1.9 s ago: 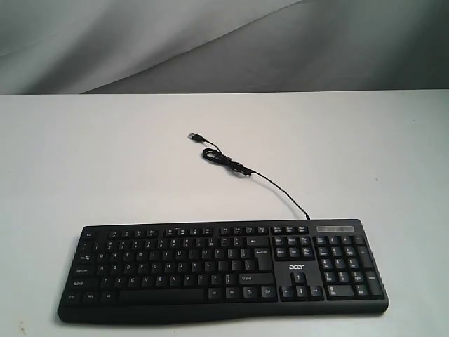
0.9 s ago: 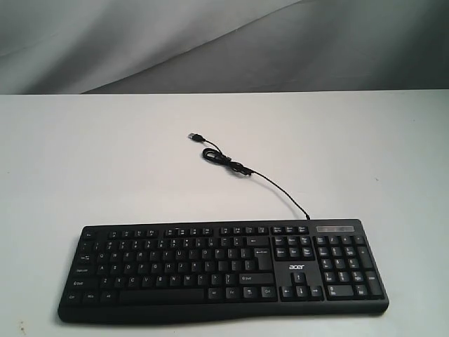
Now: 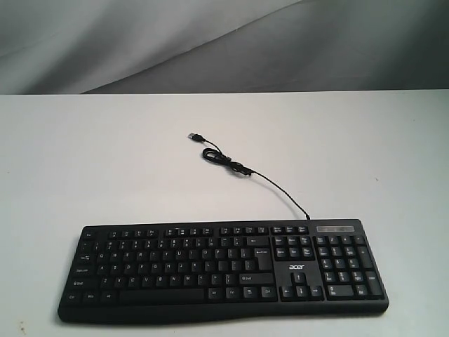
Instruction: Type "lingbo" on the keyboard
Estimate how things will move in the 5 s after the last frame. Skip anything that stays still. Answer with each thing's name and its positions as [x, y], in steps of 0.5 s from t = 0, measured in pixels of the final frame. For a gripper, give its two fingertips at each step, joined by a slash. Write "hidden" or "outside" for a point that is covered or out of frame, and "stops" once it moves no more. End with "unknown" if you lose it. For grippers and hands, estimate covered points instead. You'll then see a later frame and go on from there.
robot's right gripper: outside [401, 161]/[401, 161] [329, 160]/[329, 160] [331, 127]/[331, 127] [221, 217]/[221, 217] [205, 256]/[205, 256] [200, 254]/[200, 254] [202, 250]/[202, 250] [204, 258]/[204, 258] [204, 254]/[204, 254] [201, 265]/[201, 265]

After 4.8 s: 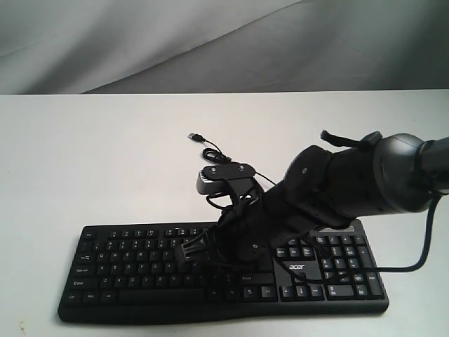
robot's right gripper: [204, 263]/[204, 263] [202, 261]/[202, 261] [203, 260]/[203, 260] [200, 252]/[200, 252] [178, 249]/[178, 249] [183, 247]/[183, 247] [186, 248]/[186, 248] [187, 248]/[187, 248] [188, 251]/[188, 251] [177, 264]/[177, 264] [166, 278]/[166, 278]

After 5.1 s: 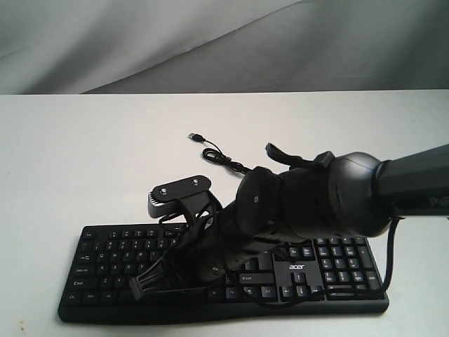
robot's right gripper: [167, 280]/[167, 280] [166, 273]/[166, 273] [165, 276]/[165, 276] [166, 280]/[166, 280] [142, 251]/[142, 251] [144, 267]/[144, 267] [146, 262]/[146, 262] [149, 266]/[149, 266] [144, 259]/[144, 259] [154, 273]/[154, 273] [153, 269]/[153, 269]

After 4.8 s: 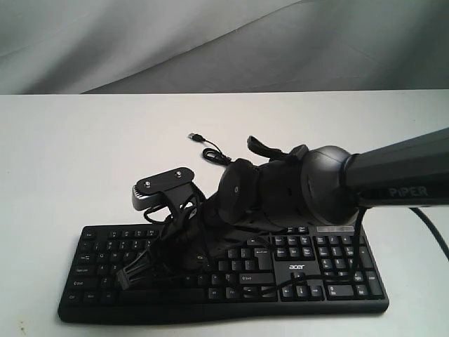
robot's right gripper: [154, 270]/[154, 270] [153, 272]/[153, 272] [151, 274]/[151, 274] [149, 276]/[149, 276] [151, 280]/[151, 280] [156, 250]/[156, 250] [196, 249]/[196, 249] [197, 248]/[197, 248] [201, 247]/[201, 247] stops

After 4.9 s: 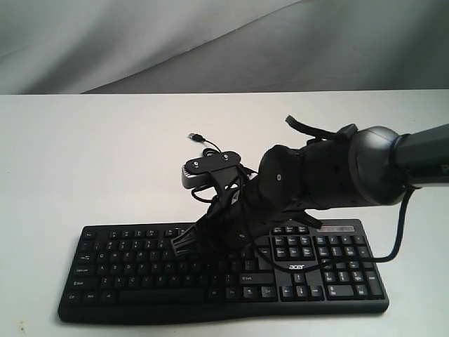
robot's right gripper: [202, 247]/[202, 247] [202, 247]/[202, 247] [203, 251]/[203, 251] [197, 216]/[197, 216] [240, 147]/[240, 147] [375, 39]/[375, 39] outside outside outside outside outside

